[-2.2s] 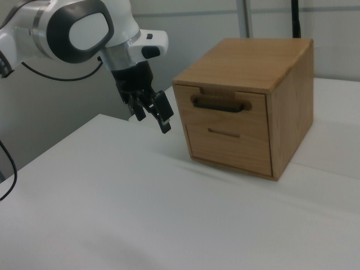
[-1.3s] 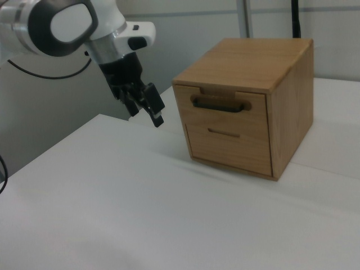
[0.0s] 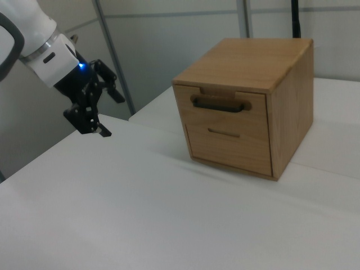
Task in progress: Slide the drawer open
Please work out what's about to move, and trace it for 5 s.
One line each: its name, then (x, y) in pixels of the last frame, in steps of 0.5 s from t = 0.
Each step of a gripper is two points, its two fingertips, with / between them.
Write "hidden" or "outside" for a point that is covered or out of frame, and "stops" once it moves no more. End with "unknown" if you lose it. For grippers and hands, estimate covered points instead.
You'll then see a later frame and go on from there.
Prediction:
wooden drawer with black handle: (232, 100) (232, 100) (232, 100) (232, 100) (232, 100) (232, 100) (231, 101) (231, 102) (225, 111) (221, 115) (221, 116)
gripper: (111, 135)/(123, 104) (133, 114)/(147, 80) (161, 106)/(170, 75) (189, 114)/(198, 85) (202, 122)/(210, 94) (209, 122)/(213, 105) (212, 115)/(214, 106) (213, 113)/(214, 108) (202, 124)/(203, 119) (186, 129)/(188, 125) (185, 131)/(187, 127)

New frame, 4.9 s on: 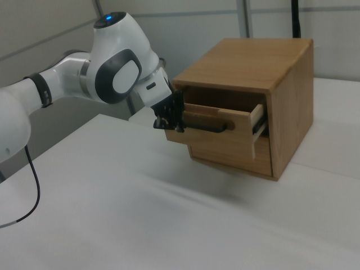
wooden drawer with black handle: (220, 116) (221, 116) (221, 115) (217, 120) (211, 128) (204, 136) (203, 138) stops
gripper: (184, 132)/(186, 129) (187, 133)/(194, 116) (192, 138)/(199, 118) (196, 132)/(198, 127) (188, 139)/(190, 135) (173, 153)/(175, 149) (168, 152)/(170, 148) (169, 143)/(174, 135) (171, 138)/(168, 119) (171, 138)/(151, 127) (165, 142)/(141, 134)

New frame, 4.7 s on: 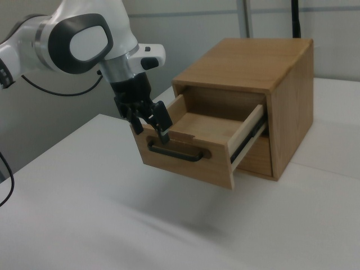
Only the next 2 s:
gripper: (169, 142)/(145, 133) (164, 142)/(140, 134) (163, 146)/(138, 138) (162, 150)/(137, 142) (162, 150)/(137, 142)

